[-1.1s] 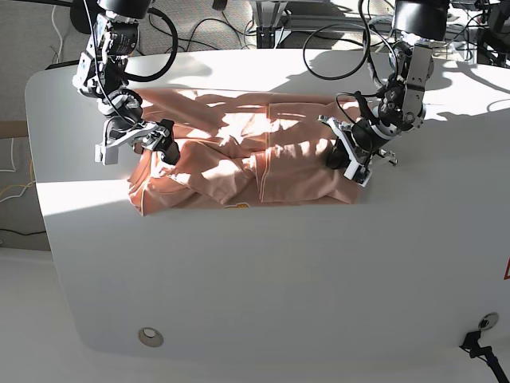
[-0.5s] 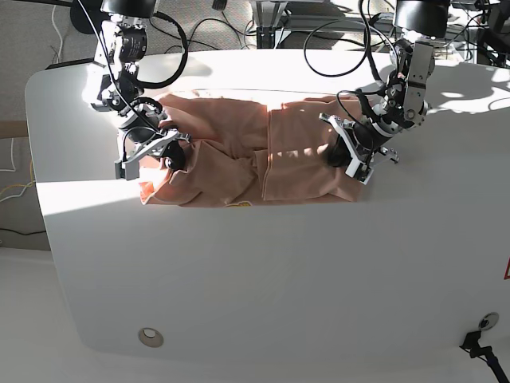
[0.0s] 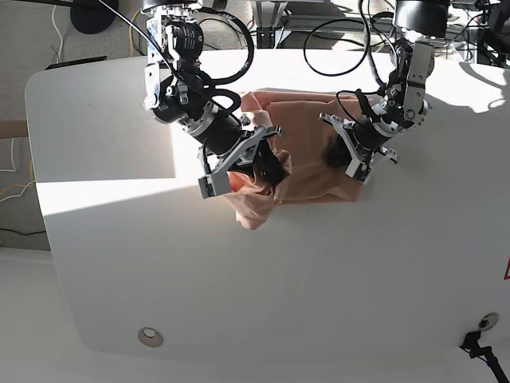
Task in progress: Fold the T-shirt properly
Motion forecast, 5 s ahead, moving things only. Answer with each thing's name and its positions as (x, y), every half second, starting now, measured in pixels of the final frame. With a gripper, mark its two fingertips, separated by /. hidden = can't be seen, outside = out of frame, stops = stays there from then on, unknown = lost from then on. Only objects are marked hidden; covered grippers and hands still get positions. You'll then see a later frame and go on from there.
pink T-shirt: (295, 152) (309, 153) (322, 152) (322, 152) (322, 152) (322, 151) (323, 151) (323, 151) (316, 153) (307, 155) (298, 157)
robot's left gripper: (334, 165)/(334, 165) (335, 165)/(335, 165) (416, 215)/(391, 208) (489, 214)/(464, 213) (473, 197)/(448, 195) (473, 195)/(448, 193) (473, 197)/(449, 194) (419, 175)/(400, 170) (372, 137)/(371, 137) (368, 205)/(368, 205) (359, 177)/(359, 177)
robot's right gripper: (279, 184)/(277, 185) (317, 181)/(315, 182) (380, 181)/(360, 193) (312, 198)/(291, 207) (273, 183)/(251, 193) (341, 179)/(320, 193) (351, 231)/(328, 244) (310, 201)/(288, 213) (292, 206)/(292, 206) (239, 163)/(239, 163) (253, 223)/(252, 223)

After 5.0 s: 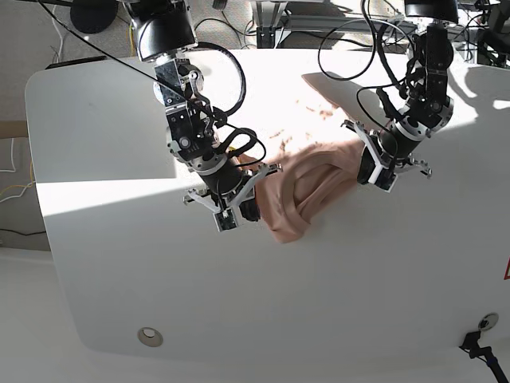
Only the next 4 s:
robot's left gripper: (359, 177)/(359, 177) (348, 179)/(348, 179) (358, 195)/(357, 195) (393, 189)/(392, 188) (401, 98)/(401, 97) (401, 23)/(401, 23) (381, 3)/(380, 3) (373, 6)/(372, 6) (367, 15)/(367, 15)
robot's right gripper: (253, 223)/(252, 223) (252, 188)/(252, 188) (233, 189)/(233, 189) (176, 206)/(175, 206) (155, 99)/(154, 99) (158, 11)/(157, 11) outside outside (190, 16)/(190, 16)

